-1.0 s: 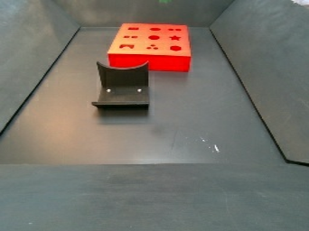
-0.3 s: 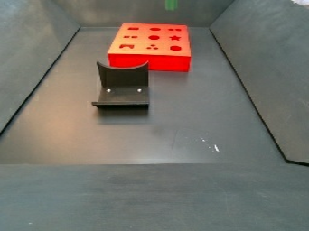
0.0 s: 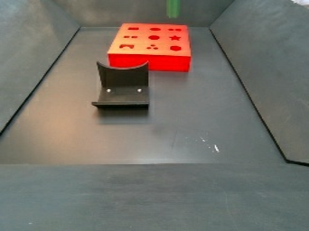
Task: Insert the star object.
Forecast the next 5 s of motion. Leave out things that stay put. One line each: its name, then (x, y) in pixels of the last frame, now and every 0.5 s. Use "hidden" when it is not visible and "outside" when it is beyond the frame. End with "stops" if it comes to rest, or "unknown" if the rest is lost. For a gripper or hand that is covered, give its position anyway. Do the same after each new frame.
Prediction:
green star peg: (173, 9) (174, 13) (173, 15) (173, 15) (173, 16) (173, 17) (175, 19) (179, 19) stops

